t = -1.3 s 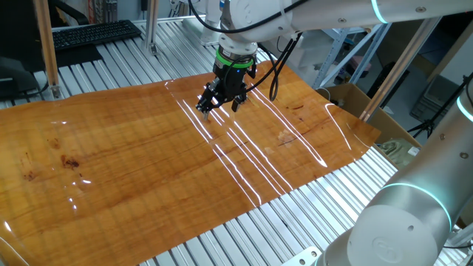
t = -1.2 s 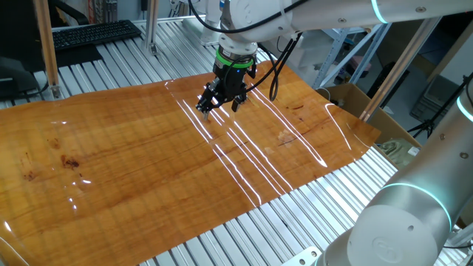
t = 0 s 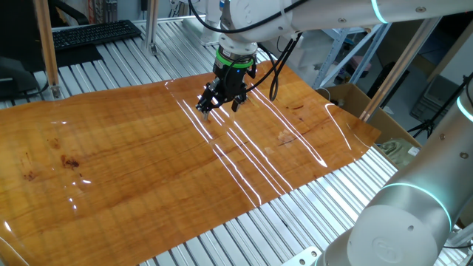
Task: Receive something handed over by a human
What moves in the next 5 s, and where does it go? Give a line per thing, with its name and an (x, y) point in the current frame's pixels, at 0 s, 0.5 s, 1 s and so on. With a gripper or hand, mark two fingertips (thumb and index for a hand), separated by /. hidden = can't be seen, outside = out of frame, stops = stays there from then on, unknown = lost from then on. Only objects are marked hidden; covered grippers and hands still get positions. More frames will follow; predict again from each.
orange and green toy shovel: hidden hidden hidden hidden hidden hidden (435, 92) (375, 82) (308, 105) (285, 110) (272, 111)
human hand on the right: outside outside outside outside outside outside outside (418, 84)/(404, 79) (351, 103)/(335, 99) (327, 106)/(312, 103) (314, 106)/(300, 103)
gripper: (204, 119)/(232, 111) (204, 120)/(231, 112) (210, 122)/(224, 117) (217, 120)/(217, 120) (217, 120)/(217, 120) (217, 120)/(217, 120) (217, 120)/(217, 120) (222, 119)/(222, 119) (228, 120)/(232, 124) (227, 117)/(241, 129) (223, 115)/(244, 134)

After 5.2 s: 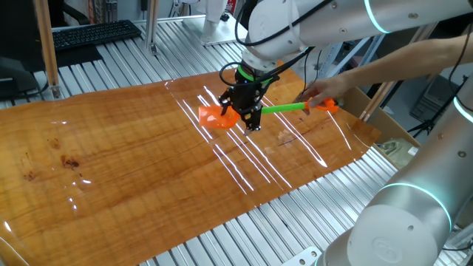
orange and green toy shovel: (267, 111) (270, 114) (267, 108) (267, 106) (265, 102) (259, 95) (242, 99) (233, 107) (228, 120) (231, 127) (231, 127)
human hand on the right: (309, 106)/(295, 103) (309, 103)/(296, 106) (308, 96)/(295, 105) (335, 92)/(322, 96) (429, 94)/(421, 87) outside outside outside outside outside outside
gripper: (222, 115)/(245, 135) (224, 120)/(241, 133) (230, 126)/(235, 130) (231, 126)/(235, 128) (232, 124)/(236, 126) (231, 124)/(236, 125) (225, 128)/(229, 128) (218, 134)/(222, 133) (215, 137)/(221, 136) (208, 138)/(228, 132) (208, 139)/(229, 130)

